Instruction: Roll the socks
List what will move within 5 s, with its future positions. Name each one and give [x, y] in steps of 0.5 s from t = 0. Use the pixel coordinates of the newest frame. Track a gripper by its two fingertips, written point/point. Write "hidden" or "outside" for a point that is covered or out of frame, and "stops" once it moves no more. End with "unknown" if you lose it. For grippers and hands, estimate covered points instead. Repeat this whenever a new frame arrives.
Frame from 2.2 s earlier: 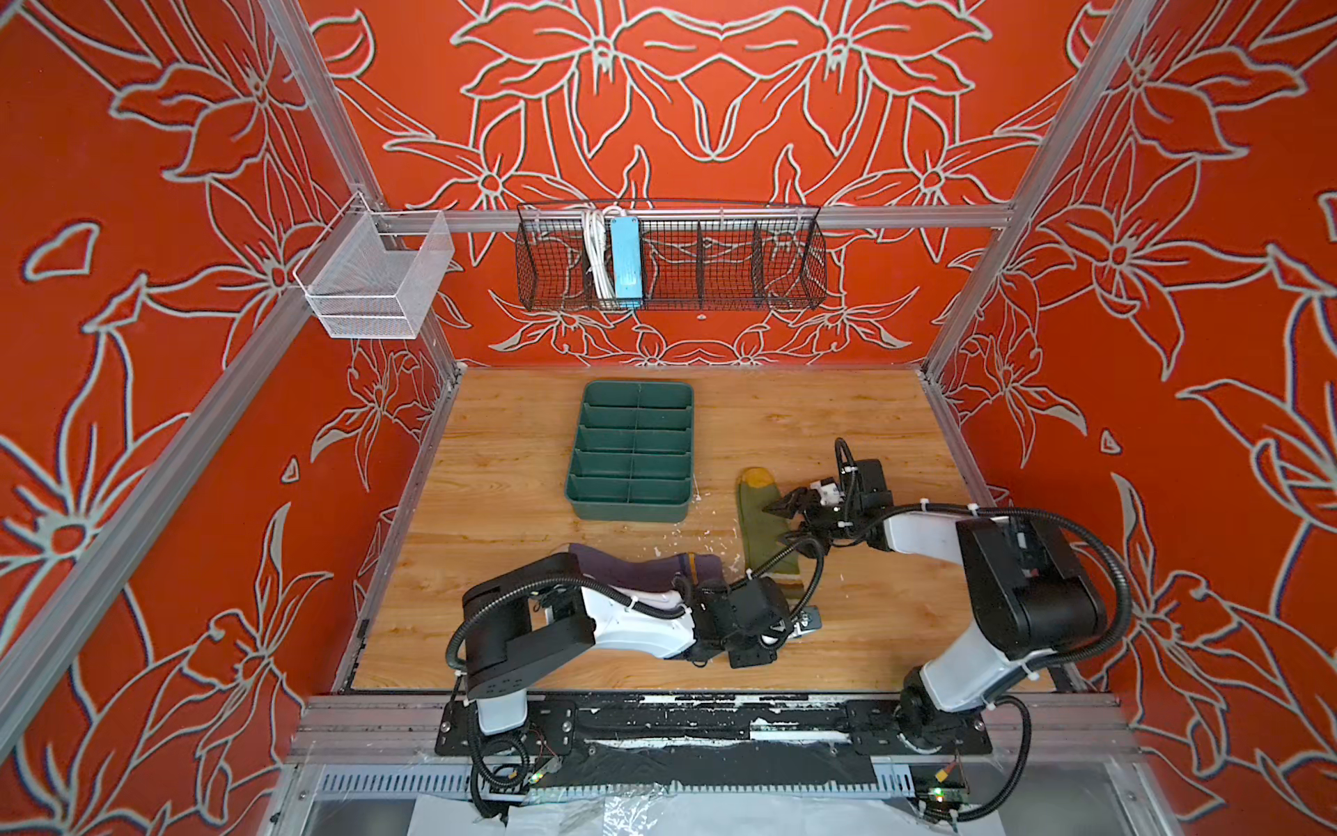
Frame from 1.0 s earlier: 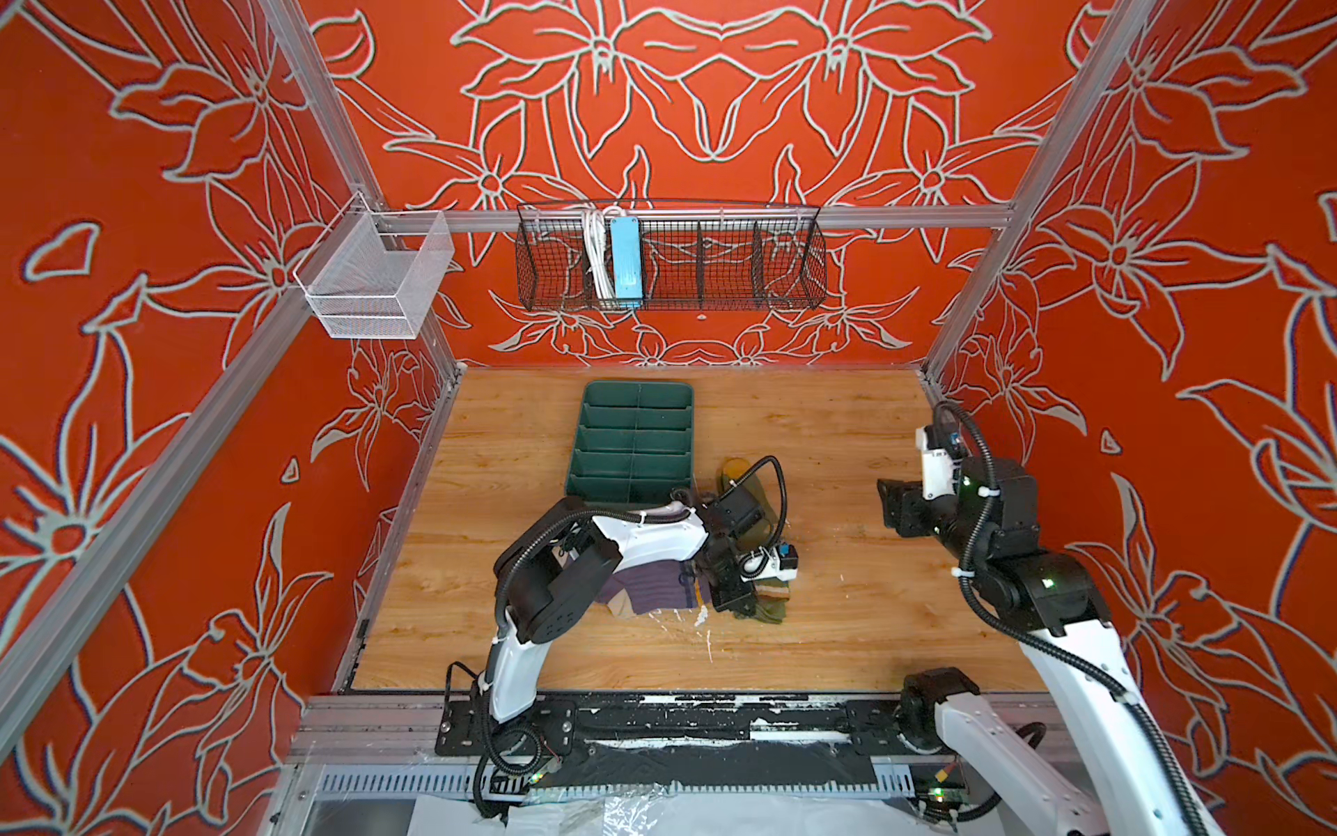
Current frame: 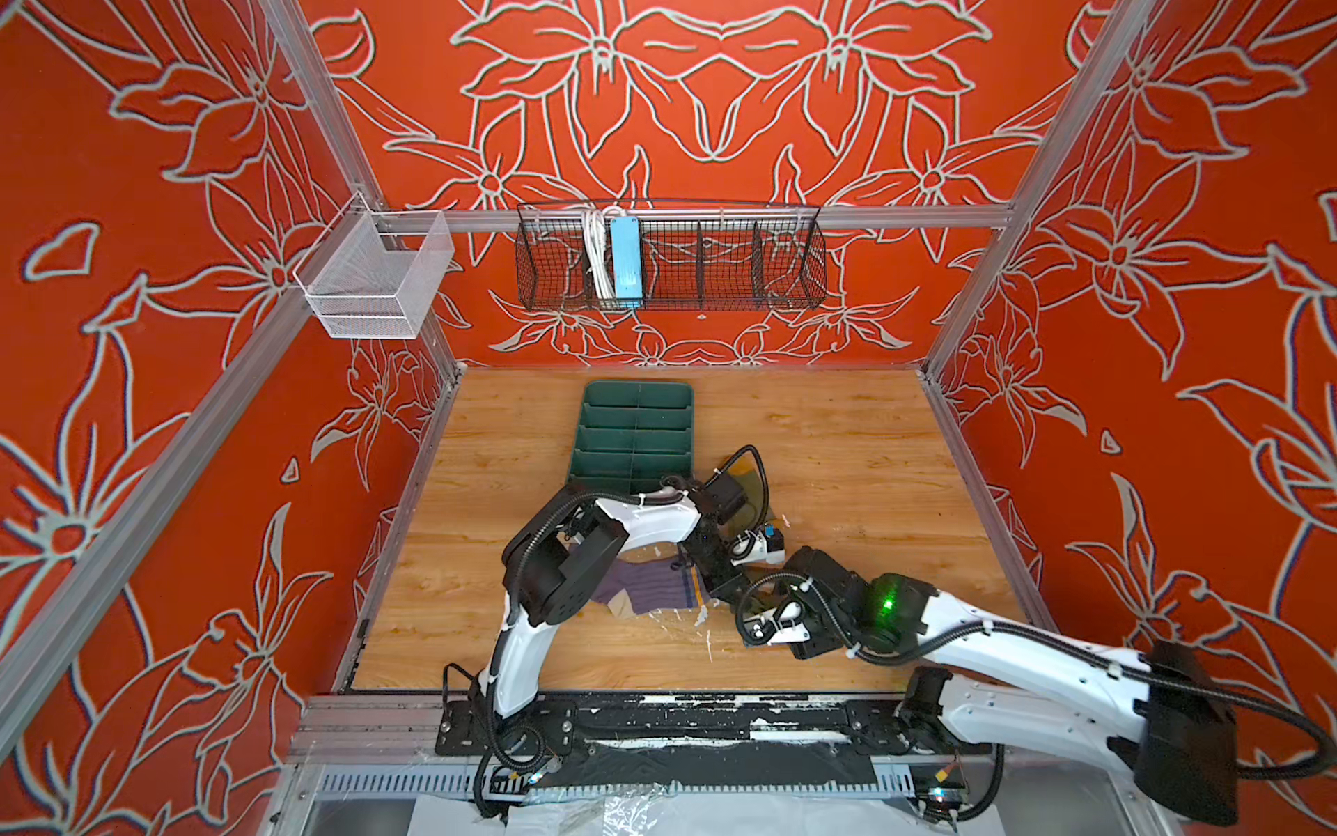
left gripper: [737, 604]/[752, 594] [737, 604]/[752, 594] [735, 604]/[749, 594] [714, 586]/[718, 559] [674, 548]/[653, 484] [681, 590]/[667, 538] [712, 633]/[708, 603] [736, 628]/[729, 604] [747, 620]/[741, 602] [745, 619]/[747, 604] [743, 618]/[754, 605]
right gripper: [760, 600]/[754, 619] [750, 600]/[746, 619] [743, 600]/[739, 619] [738, 603]/[737, 620] [736, 610]/[740, 624] [740, 612]/[749, 624] [748, 612]/[758, 622] [755, 611]/[765, 619] [767, 598]/[777, 608] [800, 560]/[808, 578] [833, 521]/[838, 547]

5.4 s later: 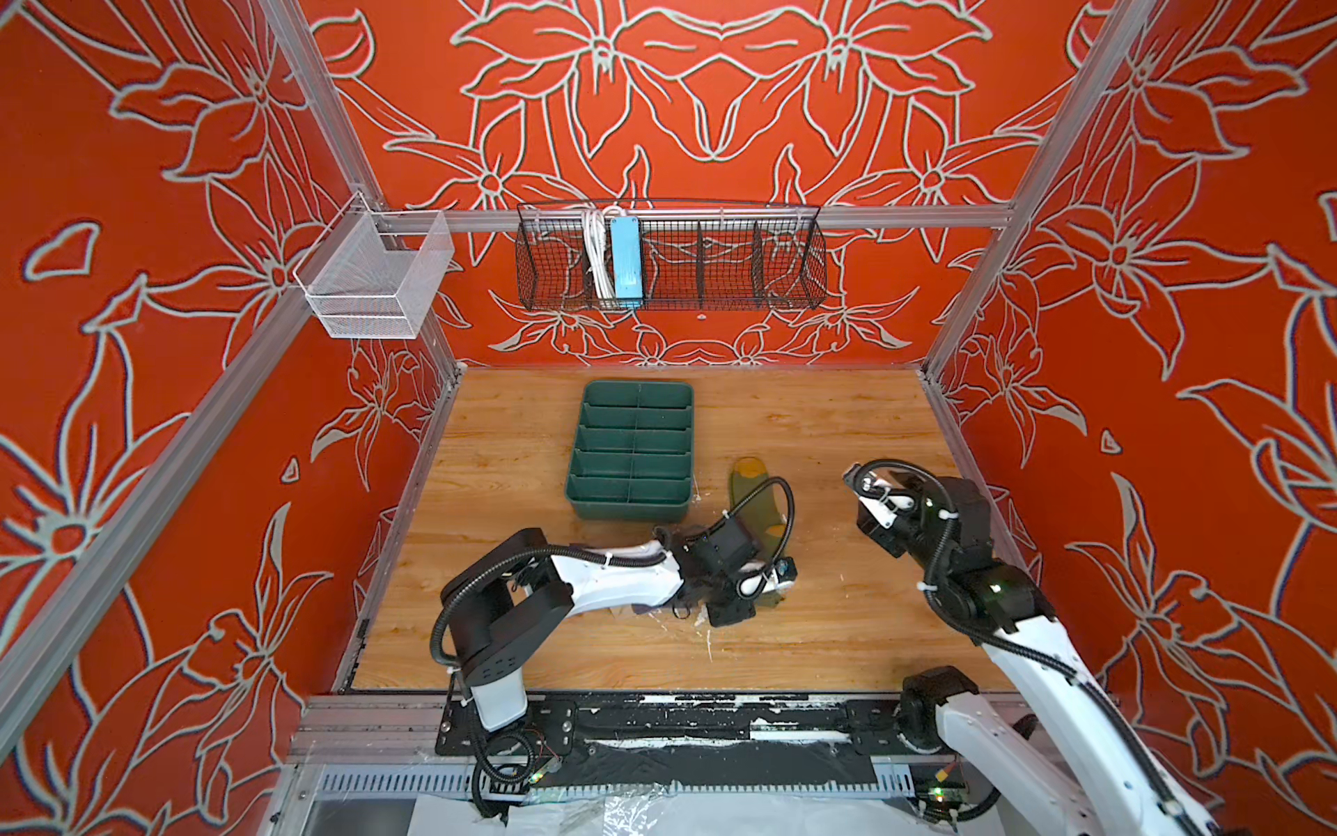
left gripper: [742, 617]/[758, 606] [739, 599]/[756, 590] [739, 595]/[755, 586] [727, 577]/[740, 563] [706, 550]/[717, 525] [712, 559]/[717, 531] [737, 591]/[732, 566] [757, 617]/[745, 594] [762, 619]/[751, 598] [767, 621]/[758, 601] [771, 622]/[764, 604]
right gripper: [856, 493]/[861, 525] [849, 512]/[830, 550] [784, 567]/[774, 593] [755, 593]/[751, 612] [750, 598]/[750, 615] [752, 598]/[756, 612] [758, 594]/[767, 604] [764, 586]/[776, 593] [770, 556]/[783, 568] [776, 527]/[790, 543] [775, 505]/[789, 522]

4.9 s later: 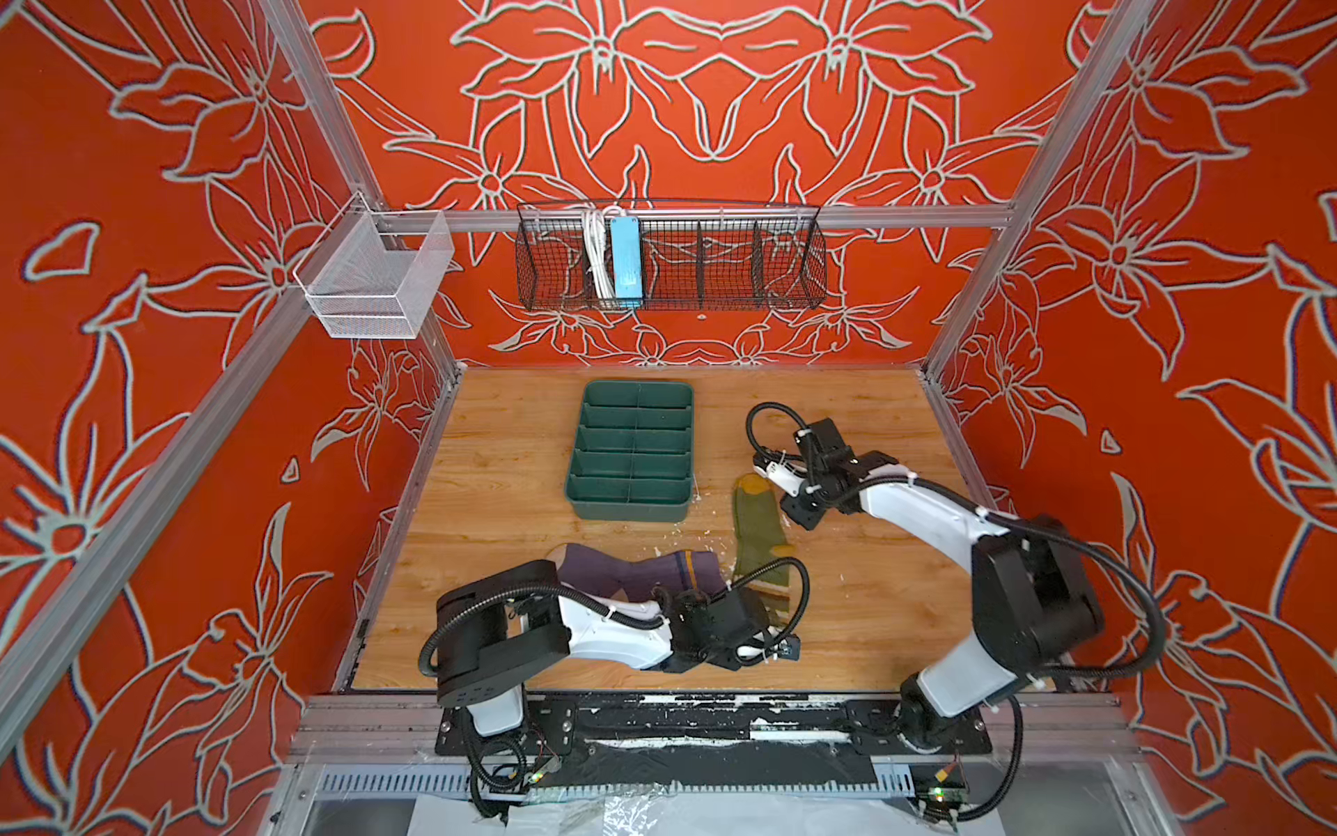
left gripper: [771, 623]/[762, 604] [773, 621]/[771, 604] [781, 617]/[790, 606] [758, 617]/[775, 608] [751, 607]/[767, 598] [743, 597]/[760, 589] [735, 587]/[752, 579] [708, 559]/[701, 519] [681, 531]/[650, 460] [718, 611]/[702, 576] [748, 625]/[734, 600]
right gripper: [781, 504]/[796, 522] [748, 510]/[762, 522] [754, 497]/[769, 512] [842, 426]/[854, 468] [809, 482]/[817, 516] [776, 538]/[779, 564] [744, 594]/[742, 612] [747, 602]/[751, 617] [750, 610]/[760, 621] [766, 610]/[778, 619] [770, 607]/[782, 614]

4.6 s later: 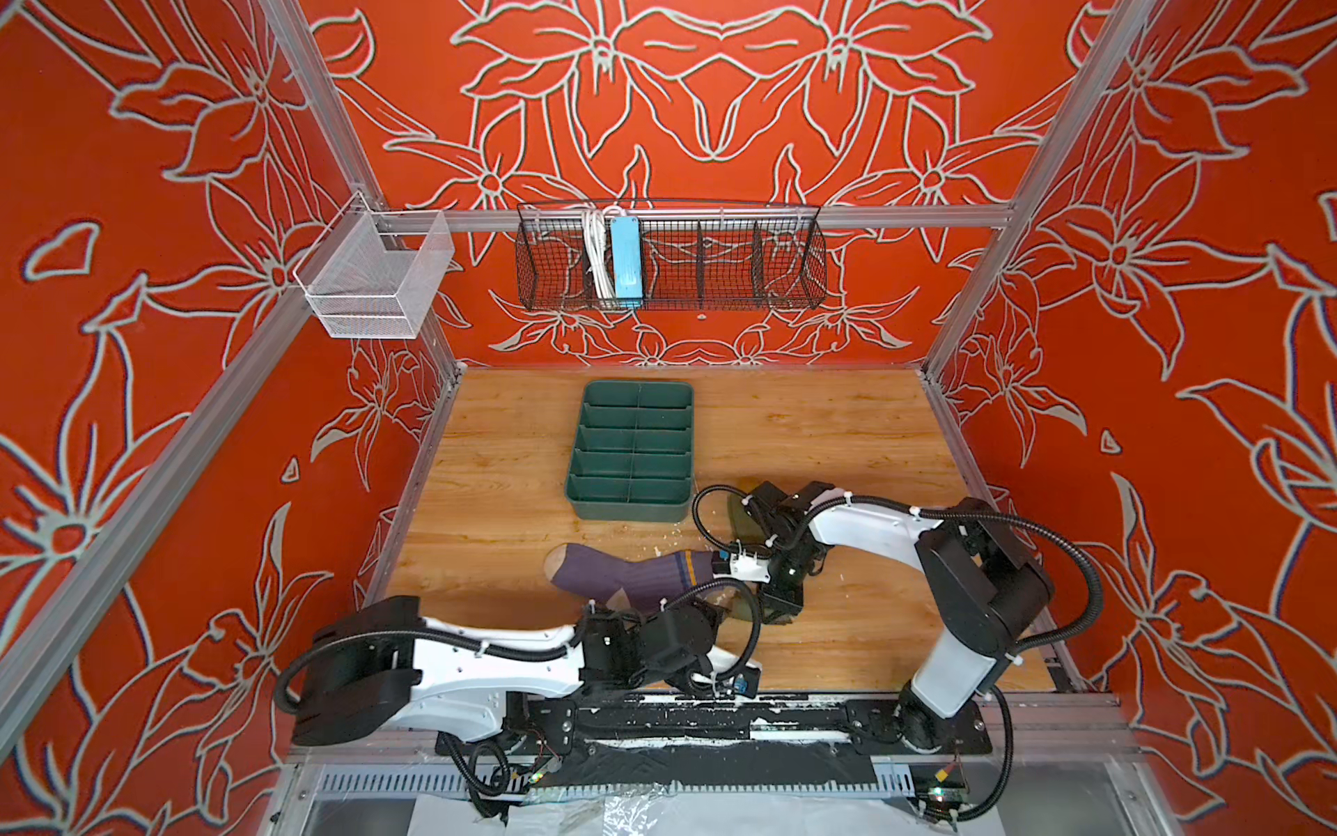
left gripper: [725, 627]/[712, 600] [754, 624]/[740, 600] [775, 621]/[761, 598] [782, 617]/[774, 599] [781, 619]/[790, 608] [775, 627]/[790, 617] [777, 631]/[790, 621] [769, 621]/[783, 610] [748, 605]/[764, 591] [721, 581]/[729, 555] [694, 556]/[684, 509]
right gripper: [769, 610]/[781, 619] [770, 606]/[783, 613] [772, 602]/[785, 608] [783, 601]/[797, 606] [829, 527]/[833, 562] [886, 520]/[861, 564] [821, 602]/[825, 631] [775, 602]/[777, 625] [770, 604]/[771, 626] [763, 610]/[765, 629] [752, 621]/[760, 635]

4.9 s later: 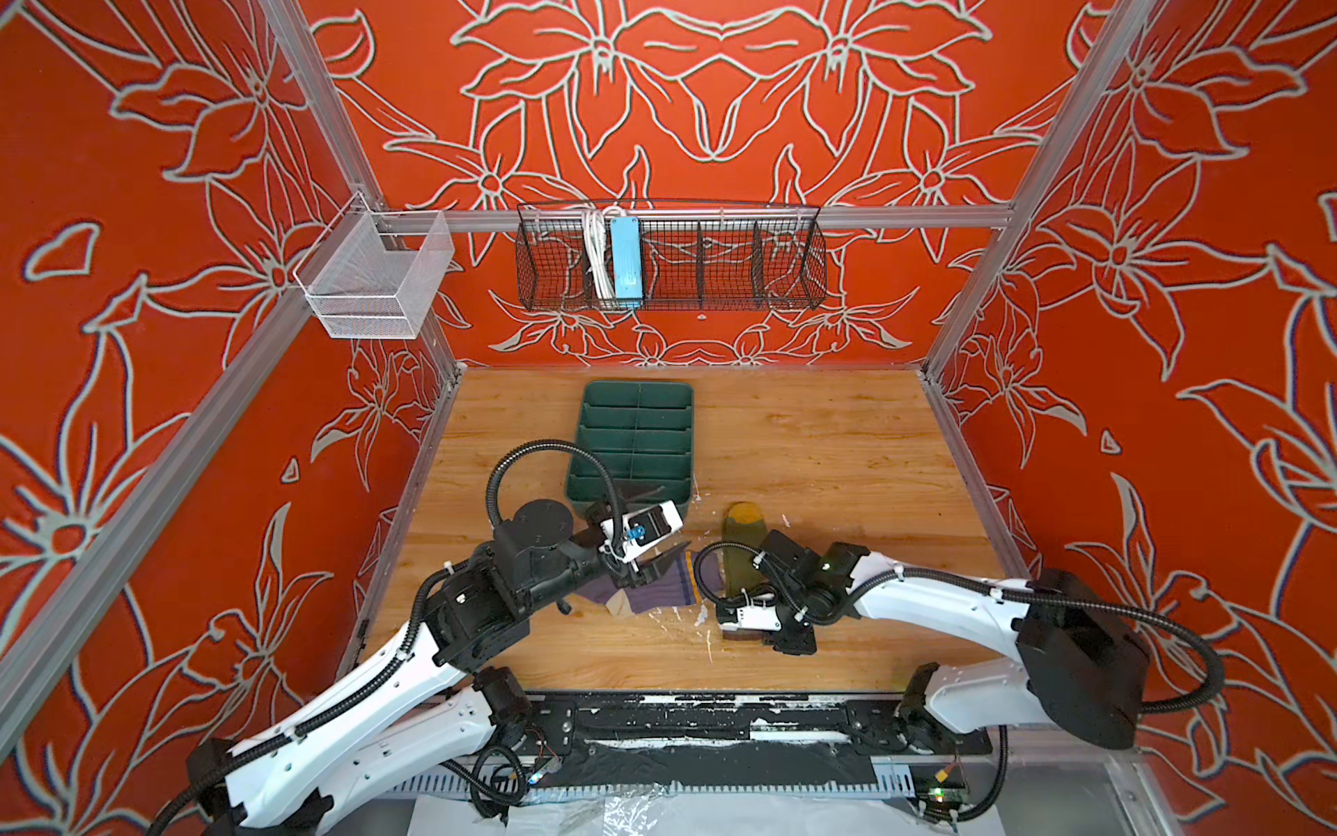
left gripper: [685, 543]/[664, 491] [727, 608]/[721, 575] [758, 646]/[747, 624] [772, 641]/[762, 622] [763, 636]/[765, 620] [745, 630]/[760, 618] [741, 620]/[758, 608] [737, 617]/[754, 604] [730, 607]/[747, 595] [709, 576]/[727, 557] [689, 525]/[664, 461]
right gripper: [752, 621]/[760, 635] [755, 621]/[765, 634] [761, 620]/[772, 632] [768, 617]/[781, 628] [800, 589]/[812, 609] [820, 566]/[832, 597] [801, 598]/[809, 625] [756, 604]/[760, 625] [749, 603]/[753, 624] stops

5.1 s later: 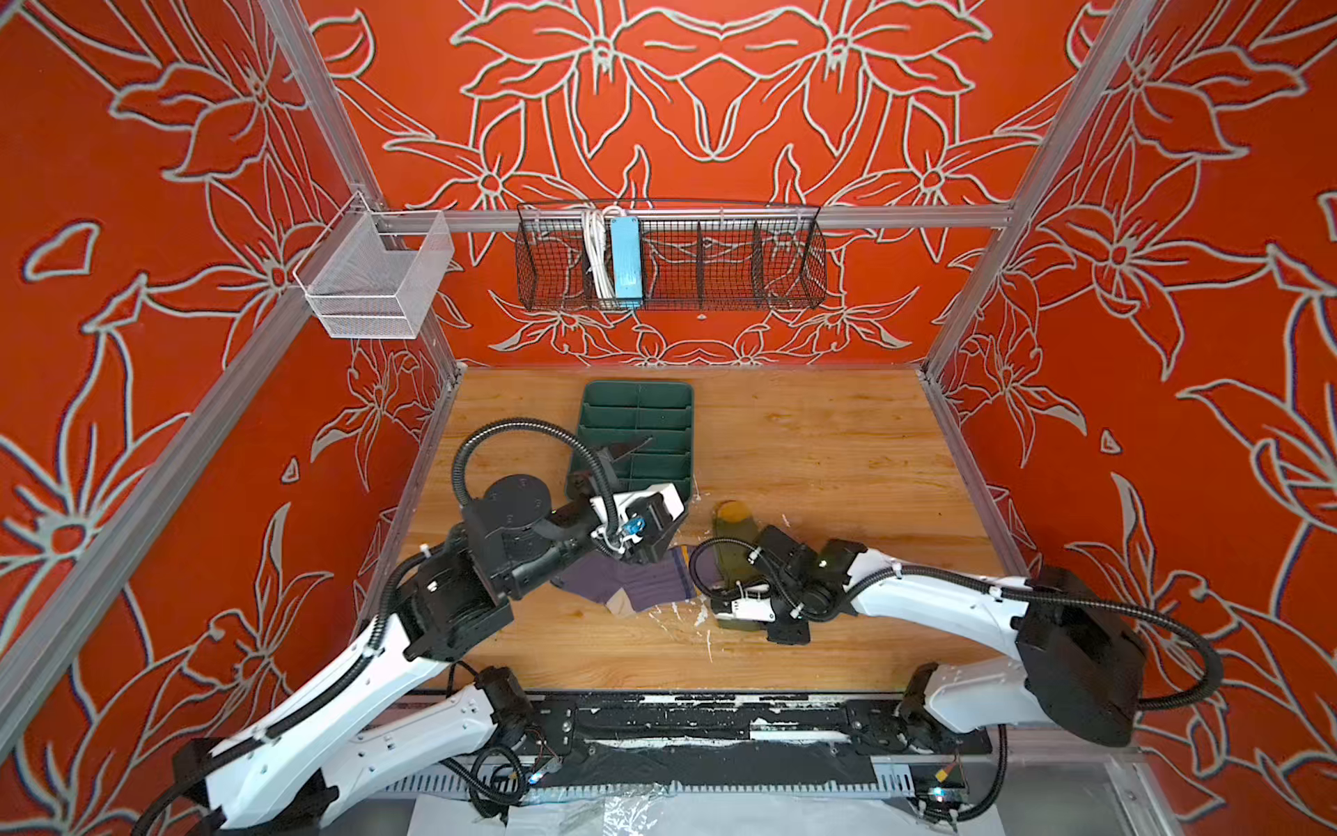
left gripper: [685, 514]/[650, 439] [698, 596]/[687, 556] [746, 627]/[731, 604] [762, 621]/[749, 598] [770, 614]/[759, 593] [771, 609]/[763, 591] [770, 606]/[765, 590] [755, 609]/[760, 598] [739, 612]/[754, 604] [744, 604]/[758, 594] [744, 604]/[758, 594]
right gripper: [742, 612]/[750, 627] [750, 610]/[760, 623] [756, 604]/[769, 614] [762, 600]/[775, 608] [766, 595]/[778, 604] [768, 592]/[780, 601] [777, 593]/[790, 604] [828, 543]/[816, 573] [873, 491]/[836, 544] [821, 555]/[812, 599] [783, 602]/[783, 627]

